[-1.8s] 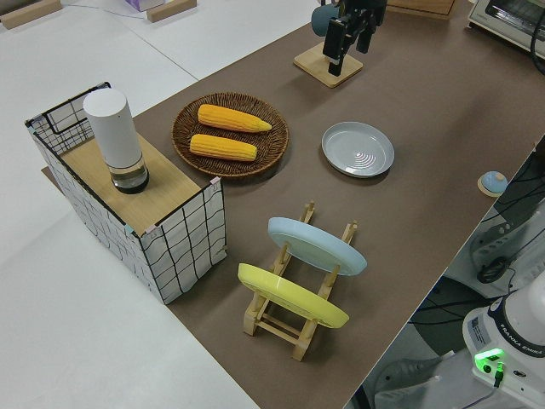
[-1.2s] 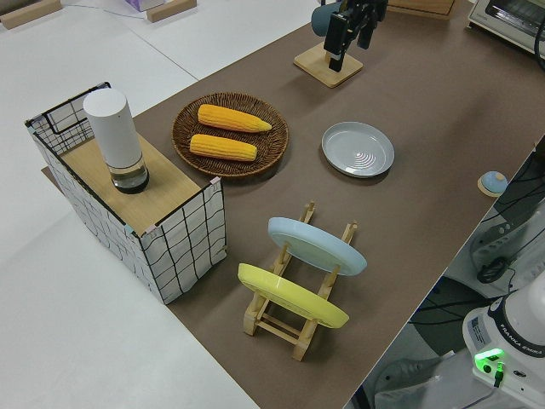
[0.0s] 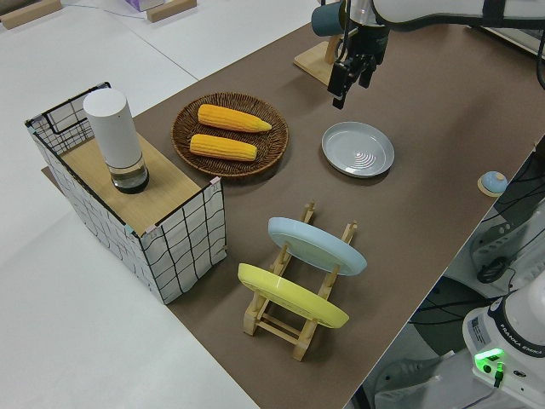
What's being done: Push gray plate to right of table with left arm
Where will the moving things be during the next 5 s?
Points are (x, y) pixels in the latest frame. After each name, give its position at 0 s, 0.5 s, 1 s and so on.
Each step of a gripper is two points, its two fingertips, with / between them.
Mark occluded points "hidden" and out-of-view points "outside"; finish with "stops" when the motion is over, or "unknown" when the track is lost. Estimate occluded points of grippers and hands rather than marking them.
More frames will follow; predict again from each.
black gripper: (338, 107)/(364, 86) (339, 125)/(364, 104) (339, 140)/(364, 119) (338, 152)/(362, 132) (334, 164)/(358, 143) (332, 173)/(355, 152) (332, 179)/(354, 158) (335, 177)/(350, 163) (339, 175)/(345, 168) (339, 171)/(343, 167) (346, 164)/(349, 161)

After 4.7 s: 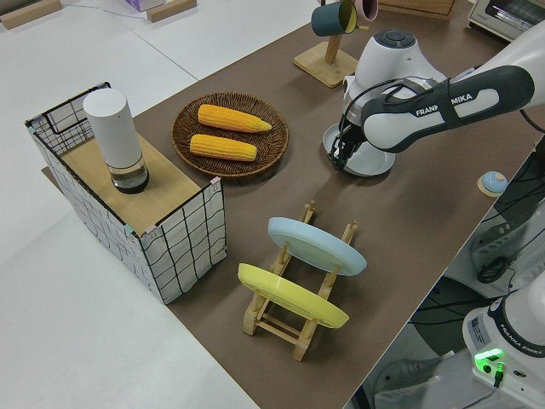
gray plate: (359, 148) (370, 139) (381, 131) (395, 120) (413, 107) (427, 96) (440, 87) (449, 80) stops
black gripper: (339, 169)/(342, 165) (352, 160)/(355, 157) (365, 152)/(368, 148) (382, 140)/(385, 137) (402, 127)/(404, 124) (419, 116)/(421, 113) (434, 107)/(436, 103) (445, 100)/(447, 96) (445, 97)/(450, 91) (436, 99)/(444, 88) (427, 101)/(438, 85)

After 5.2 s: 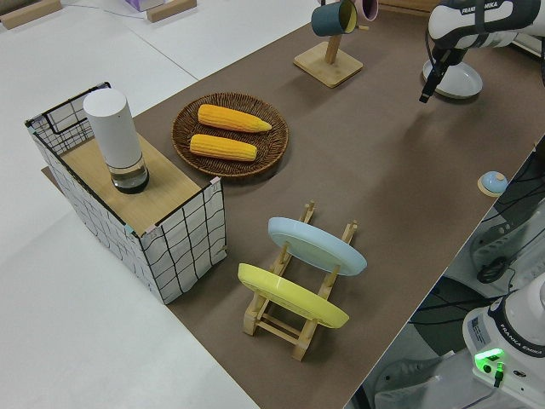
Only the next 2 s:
black gripper: (423, 102)/(436, 84) (403, 97)/(420, 78) (386, 91)/(408, 73) (370, 87)/(398, 67) (355, 82)/(388, 62)

